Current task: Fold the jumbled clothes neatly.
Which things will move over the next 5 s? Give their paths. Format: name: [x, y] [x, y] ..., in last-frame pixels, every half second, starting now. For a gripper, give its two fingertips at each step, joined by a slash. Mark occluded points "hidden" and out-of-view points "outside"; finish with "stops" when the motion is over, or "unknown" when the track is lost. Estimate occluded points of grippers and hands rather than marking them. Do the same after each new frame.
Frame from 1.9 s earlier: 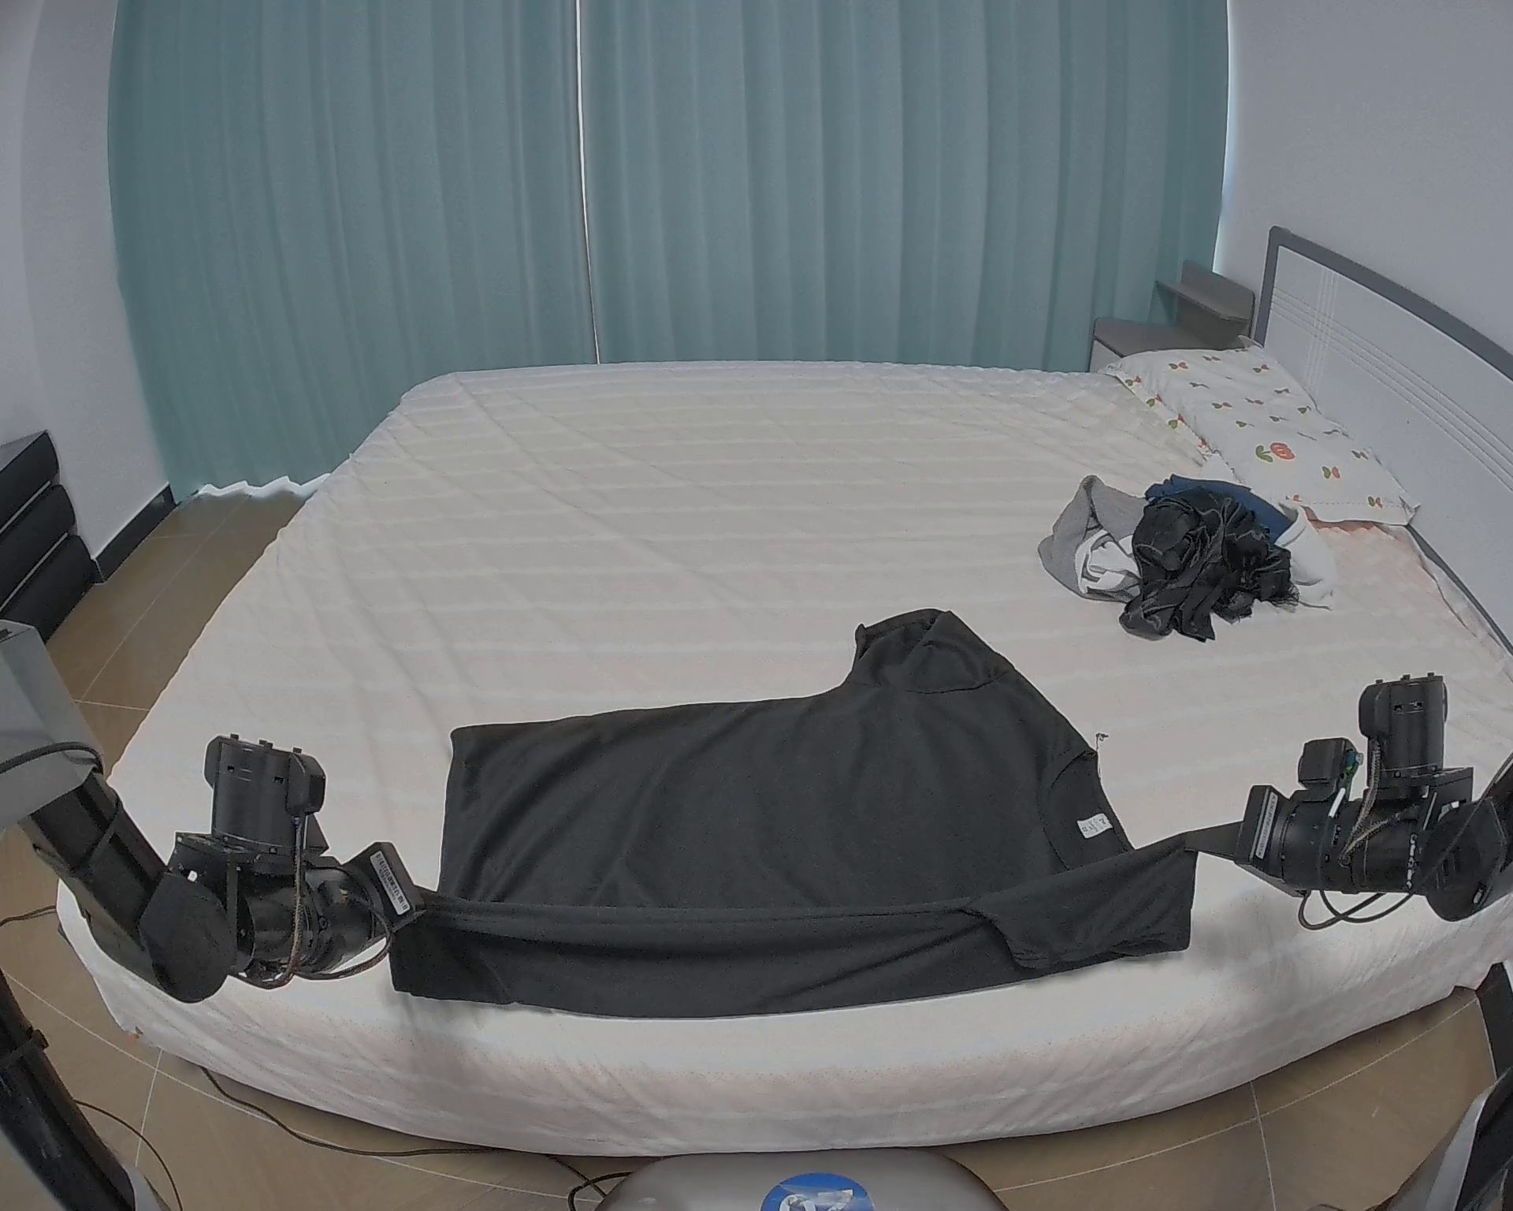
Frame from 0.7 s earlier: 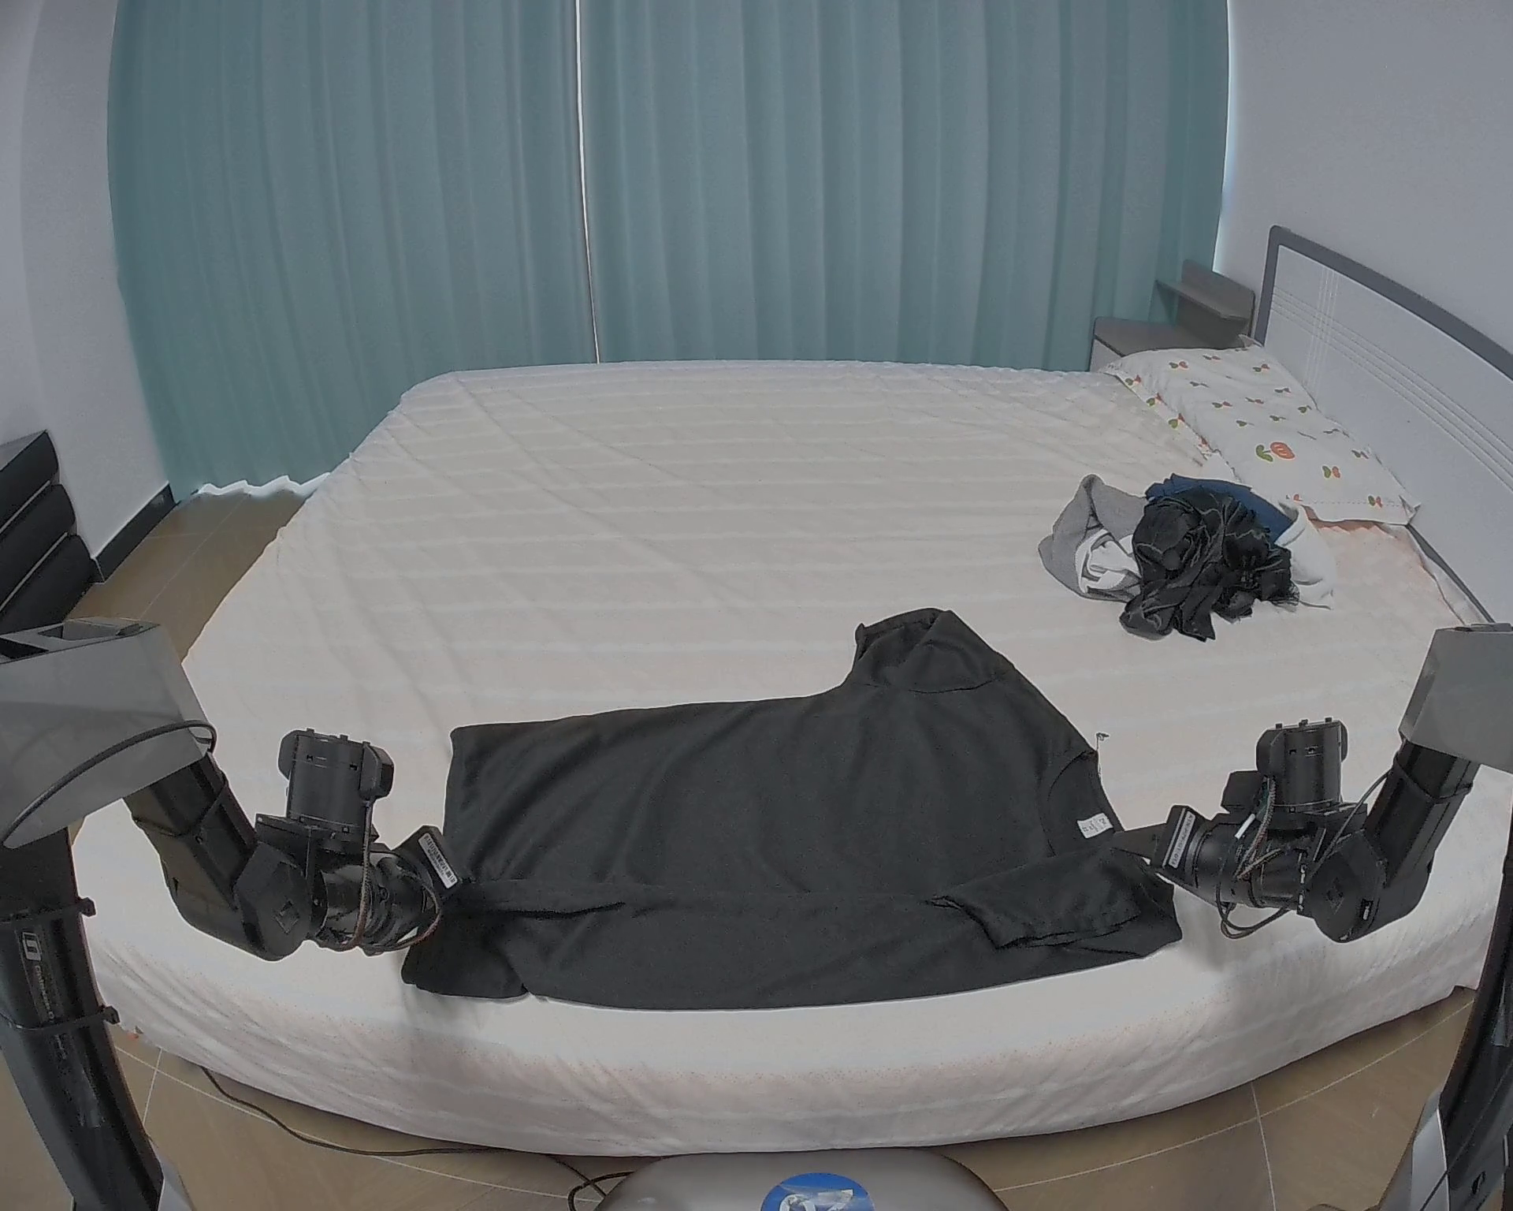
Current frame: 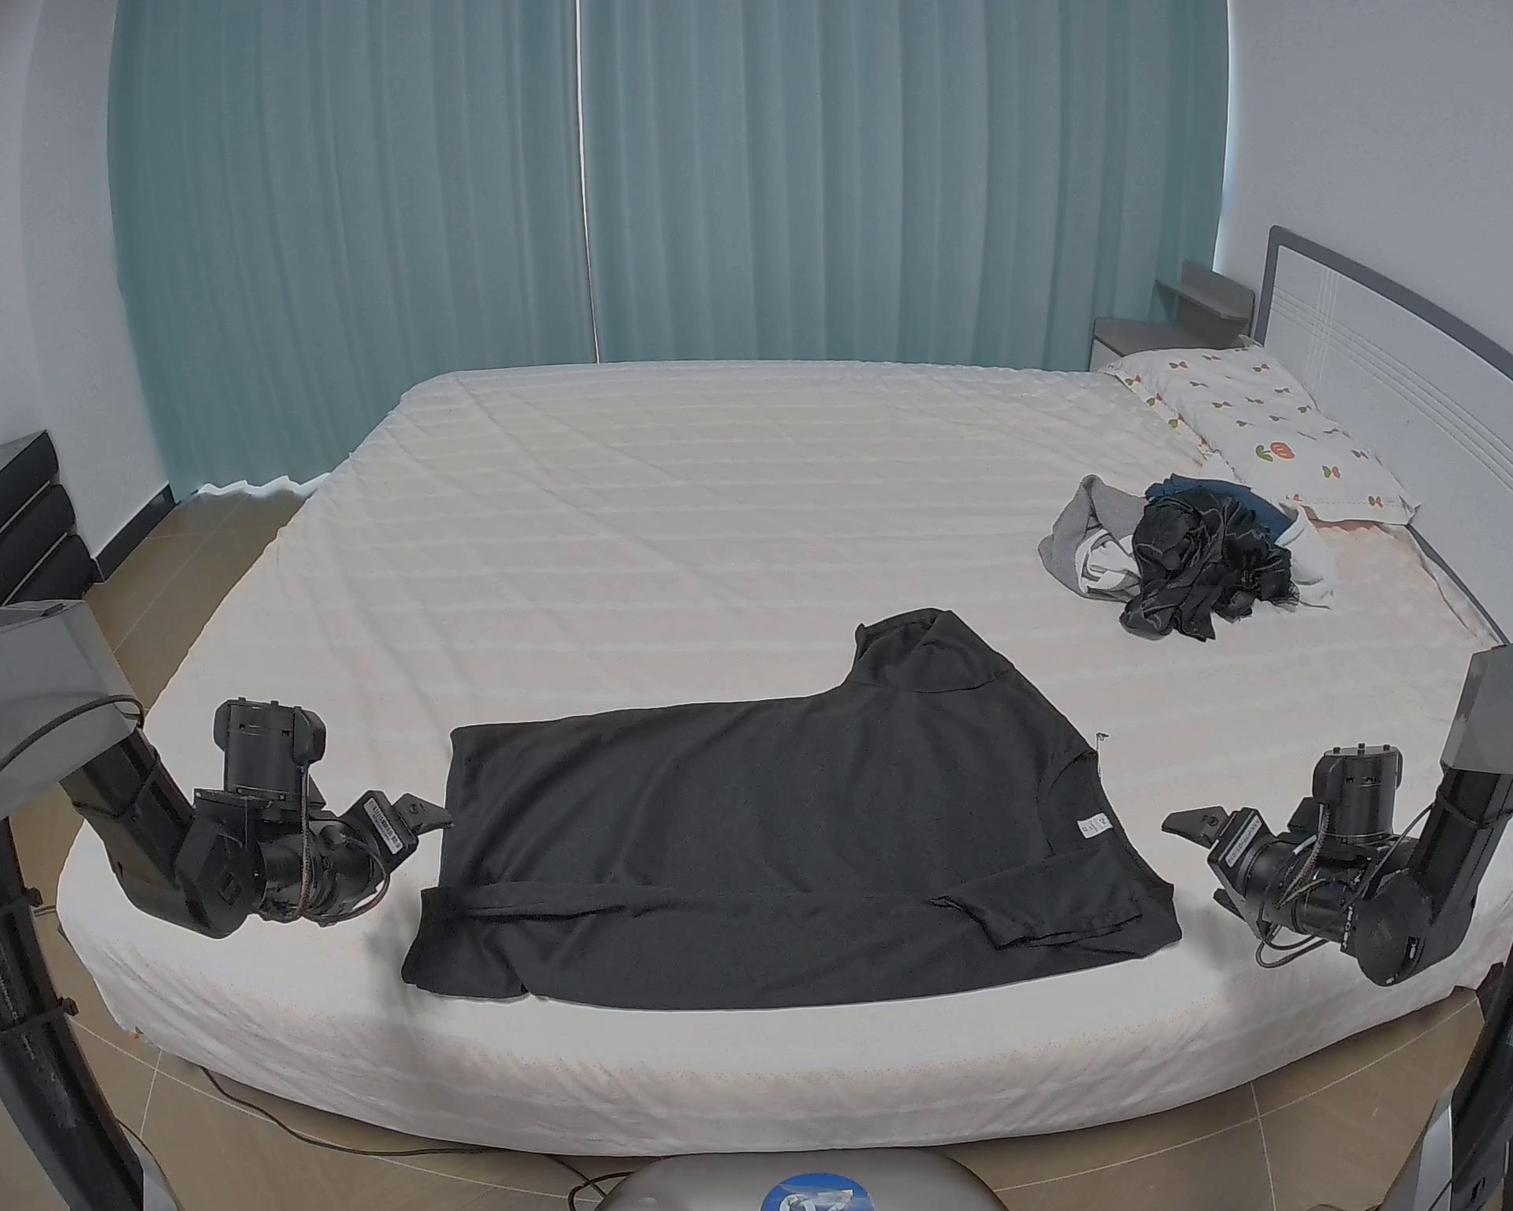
black T-shirt: [806, 837] [806, 837] [807, 862] [809, 887] [804, 896] [783, 925] [783, 921] [783, 904] [789, 890] [806, 891] [813, 892]
robot's left gripper: [372, 882]/[444, 817] [360, 887]/[434, 822] [364, 905]/[439, 843] [366, 904]/[441, 842] [368, 906]/[446, 845] [370, 897]/[445, 835] [370, 903]/[447, 843] [370, 910]/[447, 851] [363, 910]/[443, 853] [365, 899]/[441, 837] [386, 862]/[463, 797]
robot's right gripper: [1174, 818]/[1221, 888] [1174, 841]/[1216, 919] [1160, 865]/[1205, 941] [1165, 859]/[1209, 934] [1151, 877]/[1198, 950] [1149, 879]/[1196, 952] [1147, 881]/[1194, 953] [1147, 879]/[1195, 951] stops

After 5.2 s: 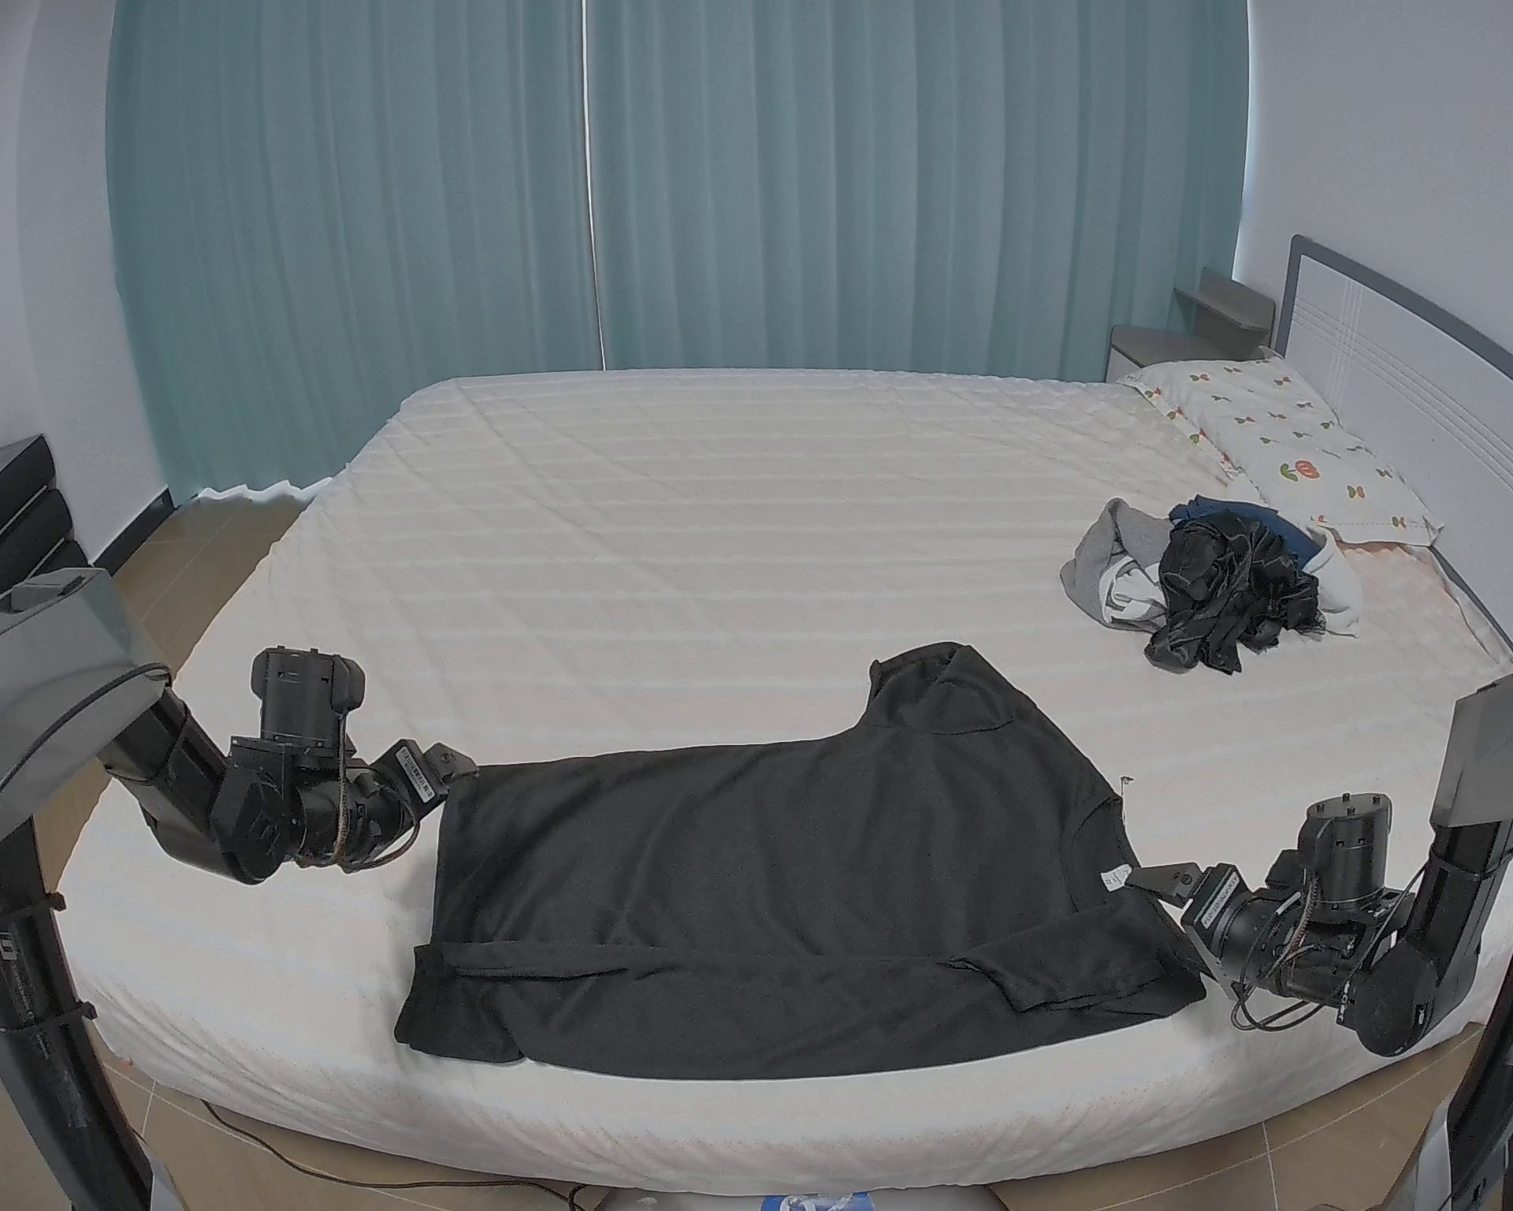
robot's left gripper: [398, 825]/[475, 763] [432, 785]/[501, 733] [443, 789]/[510, 739] [471, 763]/[475, 760] [467, 771]/[471, 768] [466, 778]/[470, 775] [463, 779]/[467, 777] [459, 764]/[463, 761] [441, 736]/[445, 733] [435, 729]/[439, 726] [426, 725]/[430, 722]
robot's right gripper: [1134, 871]/[1183, 942] [1103, 855]/[1165, 910] [1089, 839]/[1154, 892] [1064, 787]/[1141, 831] [1040, 700]/[1121, 731] [1017, 700]/[1092, 721] [1035, 703]/[1046, 707] [1046, 688]/[1049, 690] [1065, 680]/[1068, 682] [1096, 659]/[1099, 662] [1110, 684]/[1114, 686]

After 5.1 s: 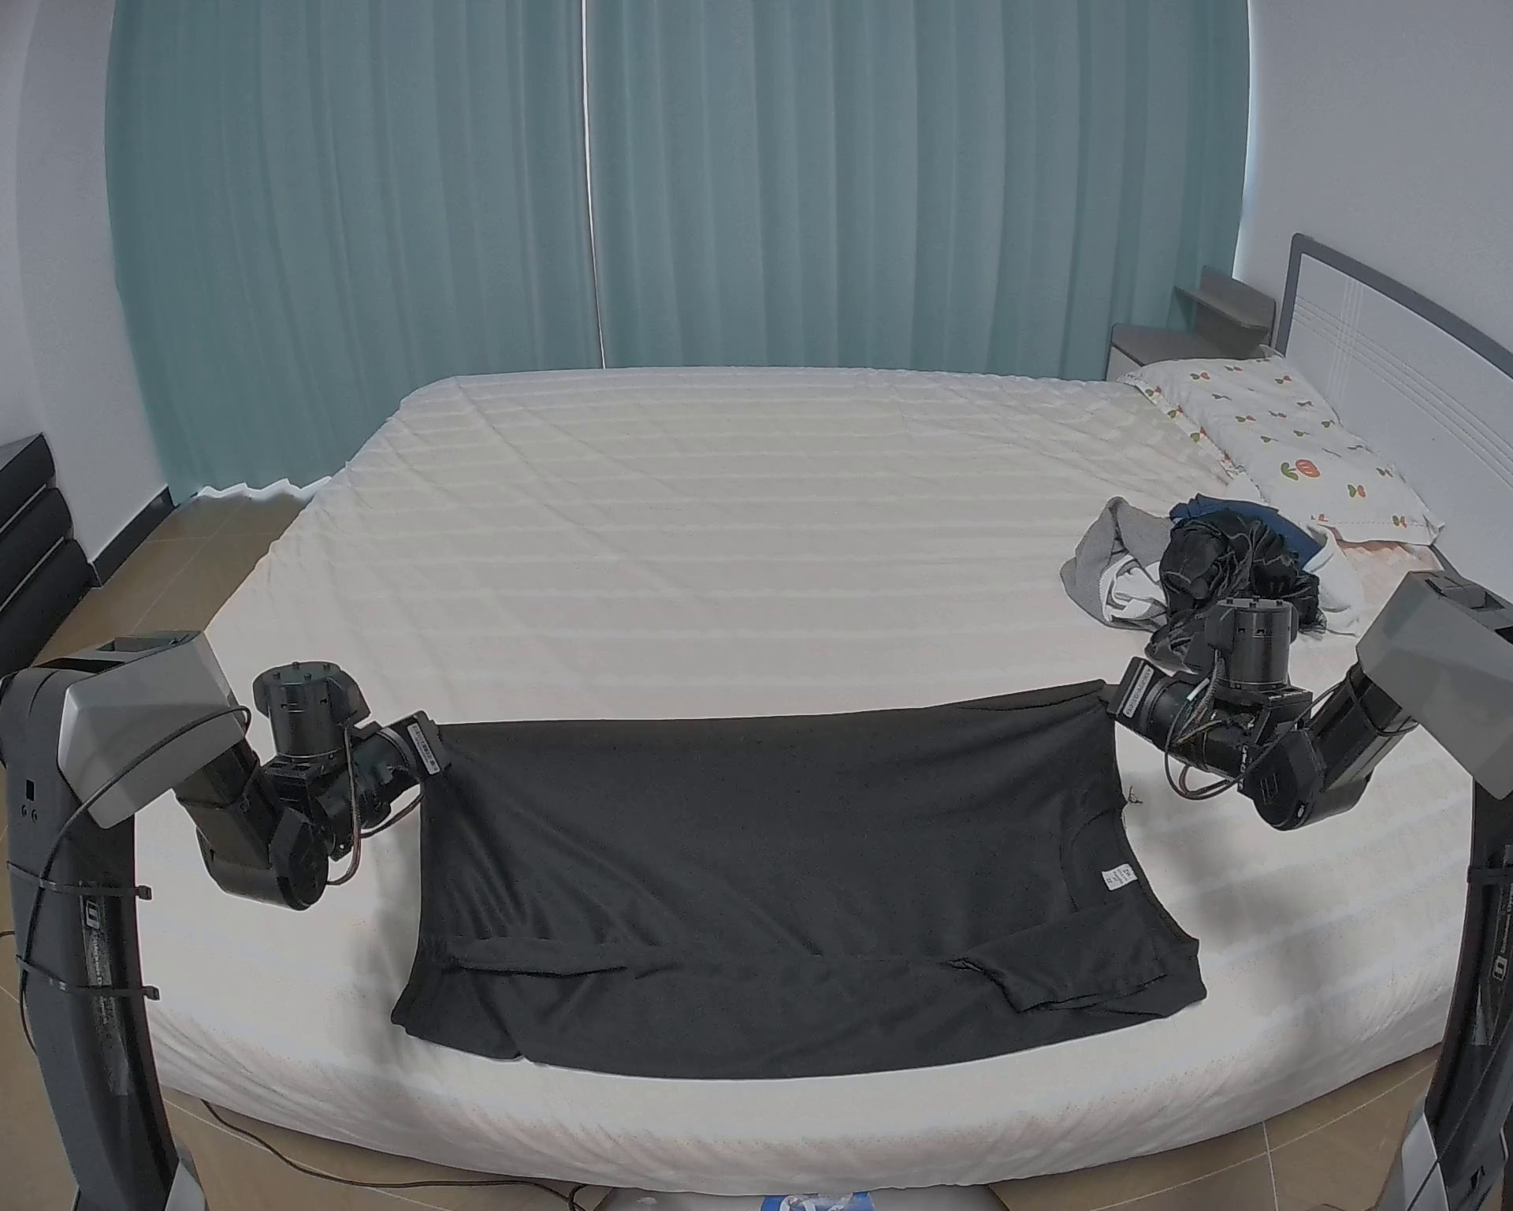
black T-shirt: [797, 885] [794, 904] [797, 925] [798, 935] stops
robot's left gripper: [425, 729]/[430, 727] [425, 742]/[430, 741] [424, 776]/[429, 777] [435, 840]/[441, 841] [410, 852]/[477, 869] [401, 827]/[480, 821] [400, 819]/[470, 776] [396, 803]/[466, 760] [398, 807]/[469, 765] [393, 810]/[465, 769] [396, 830]/[471, 795]
robot's right gripper: [1114, 687]/[1118, 690] [1128, 725]/[1132, 727] [1145, 785]/[1148, 786] [1134, 869]/[1138, 870] [1109, 888]/[1152, 898] [1097, 808]/[1163, 842] [1036, 806]/[1103, 838] [1028, 824]/[1081, 847] [1078, 852]/[1081, 854] [1095, 882]/[1098, 884] [1086, 886]/[1122, 899]

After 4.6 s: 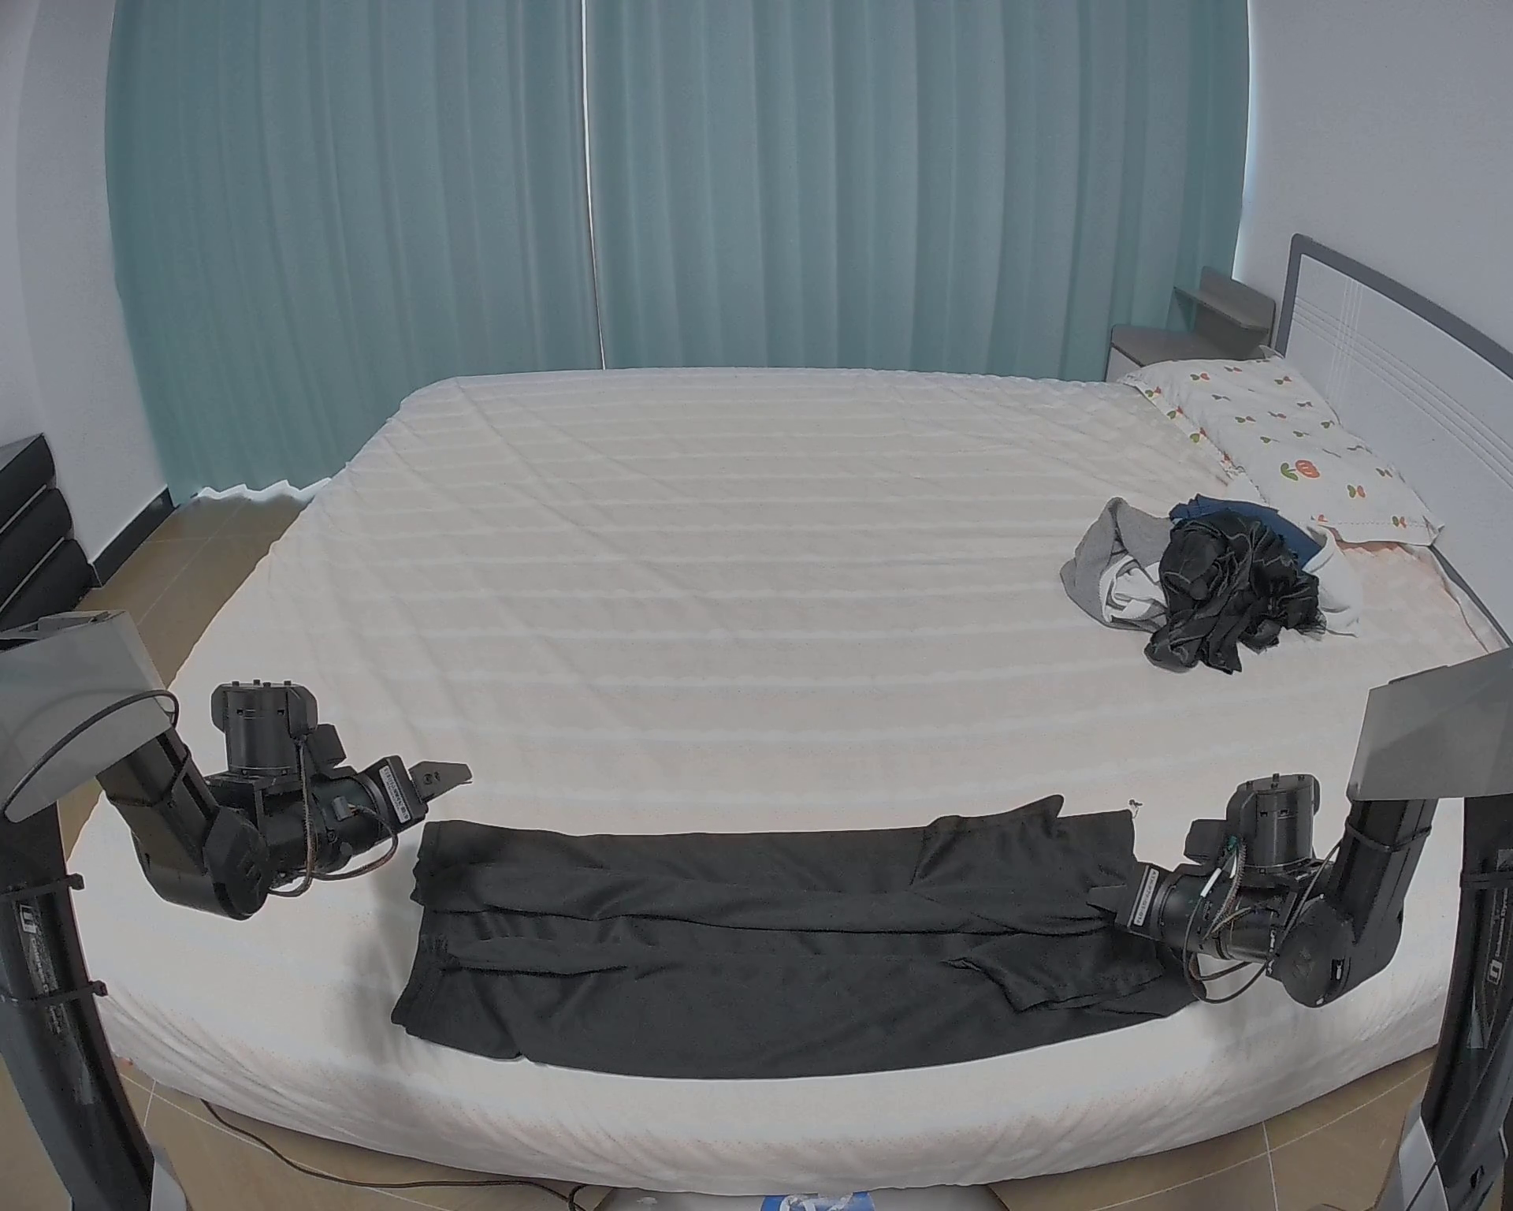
robot's left gripper: [392, 813]/[466, 774] [398, 833]/[474, 798] [418, 833]/[493, 791] [449, 822]/[456, 818] [443, 813]/[447, 811] [431, 811]/[435, 809] [425, 811]/[429, 809] [390, 823]/[464, 781] [408, 742]/[492, 698] [387, 706]/[480, 654] [362, 893]/[452, 844]
robot's right gripper: [1097, 888]/[1100, 890] [1080, 868]/[1137, 892] [1128, 810]/[1176, 869] [1119, 792]/[1164, 853] [1108, 785]/[1134, 816] [1129, 766]/[1132, 769] [1135, 758]/[1137, 761] [1127, 735]/[1173, 796] [1153, 746]/[1203, 812] [1140, 767]/[1192, 833] [1127, 806]/[1176, 877]

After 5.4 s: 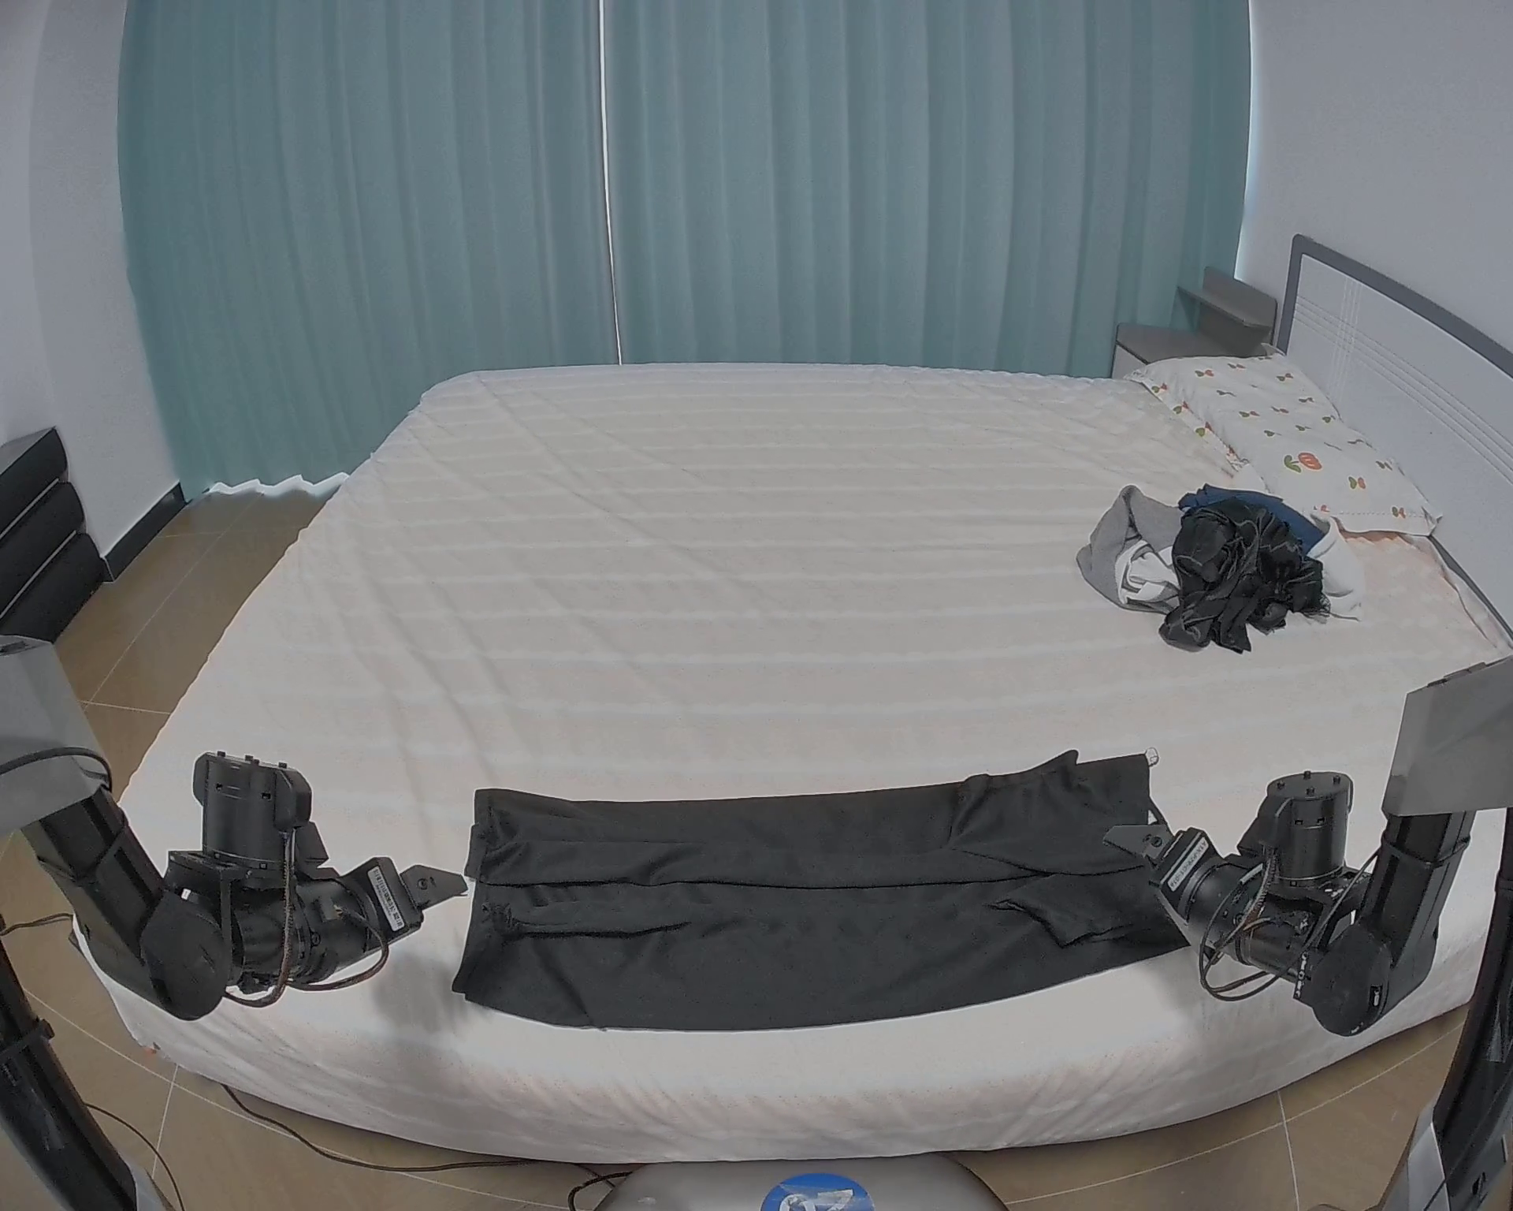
black T-shirt: [830, 899] [831, 894] [829, 888] [815, 883] [801, 877] stops
robot's left gripper: [379, 928]/[463, 882] [412, 994]/[501, 958] [413, 986]/[503, 951] [419, 990]/[511, 958] [416, 972]/[498, 923] [454, 955]/[469, 946] [424, 979]/[430, 976] [366, 958]/[453, 916] [402, 875]/[493, 831] [431, 895]/[522, 856] [462, 880]/[467, 877]
robot's right gripper: [1117, 828]/[1167, 898] [1115, 842]/[1163, 910] [1114, 845]/[1163, 912] [1114, 844]/[1163, 912] [1113, 847]/[1162, 915] [1109, 854]/[1158, 920] stops

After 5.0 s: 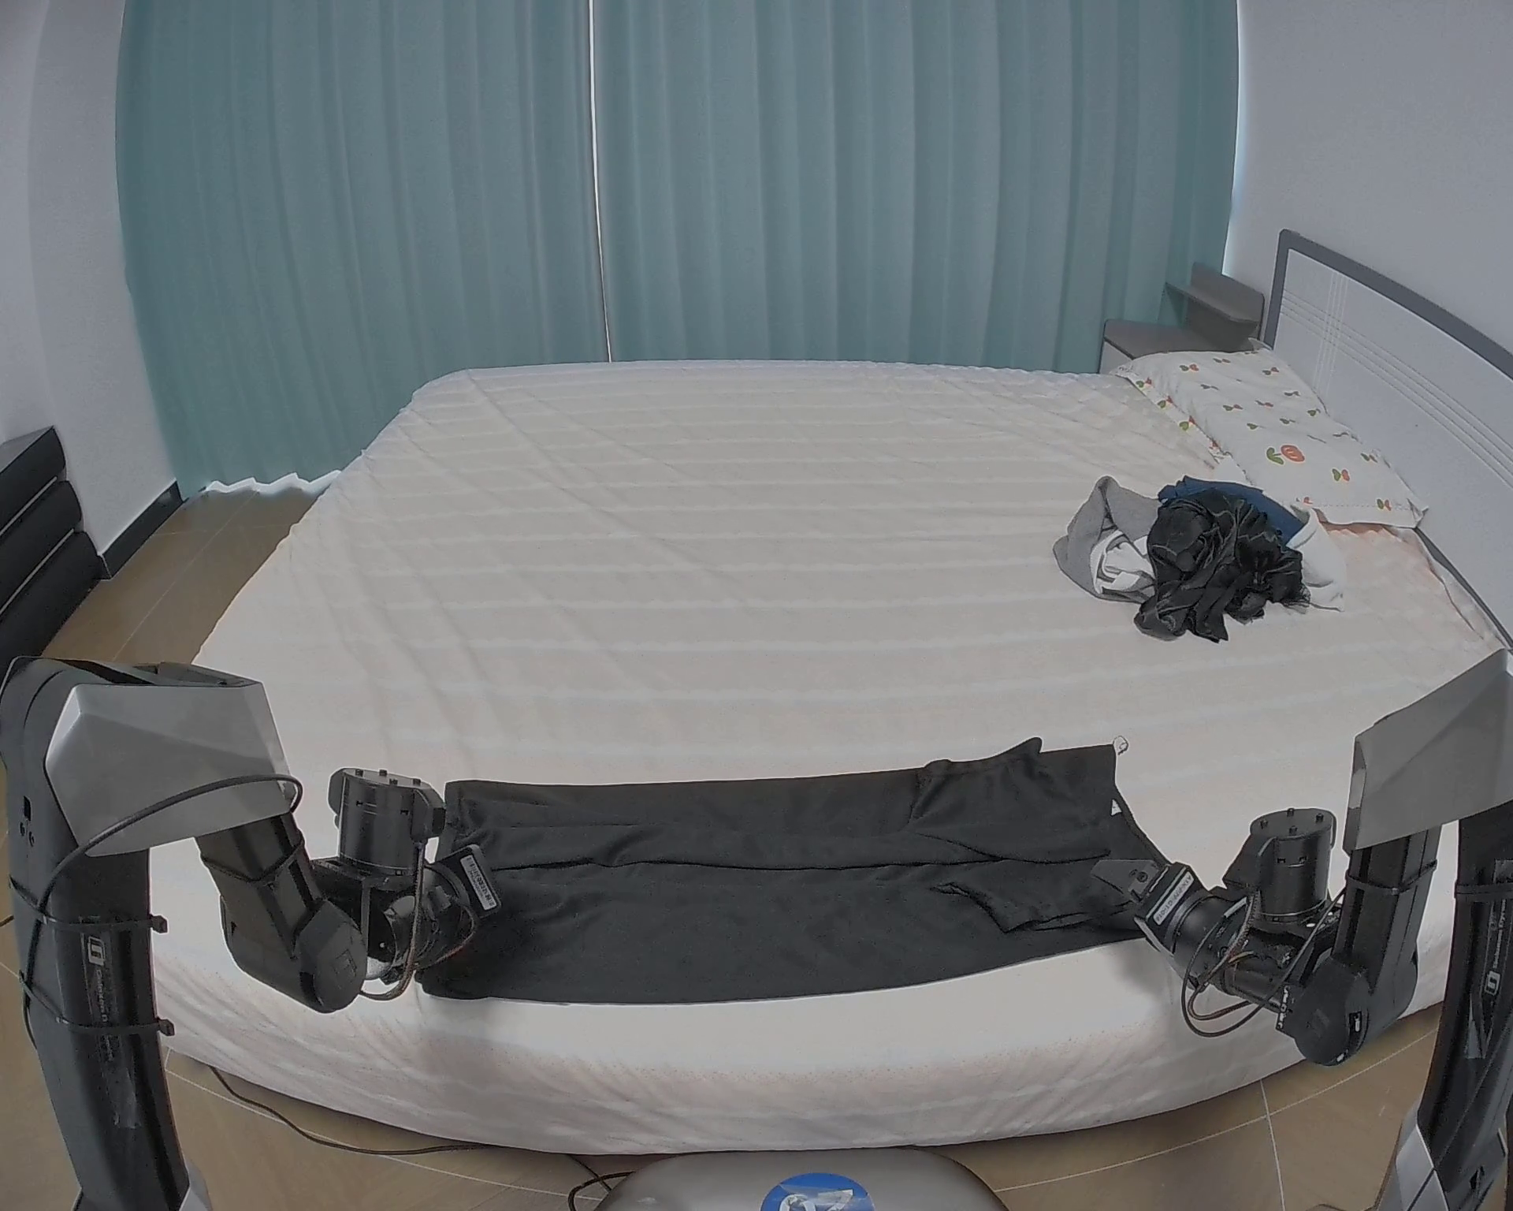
robot's left gripper: [462, 880]/[467, 877] [446, 875]/[451, 872] [413, 896]/[485, 861] [385, 878]/[462, 823] [374, 884]/[451, 827] [372, 888]/[449, 833] [369, 891]/[444, 835] [368, 882]/[442, 825] [364, 883]/[438, 826] [361, 881]/[439, 831] [341, 854]/[424, 807]
robot's right gripper: [1102, 862]/[1153, 928] [1103, 865]/[1154, 930] [1142, 830]/[1186, 899] [1122, 783]/[1155, 865] [1051, 822]/[1088, 901] [1053, 847]/[1093, 923] [1045, 849]/[1085, 921] [1066, 896]/[1068, 900] [1074, 893]/[1076, 898] [1053, 882]/[1100, 944] [1077, 850]/[1122, 922]

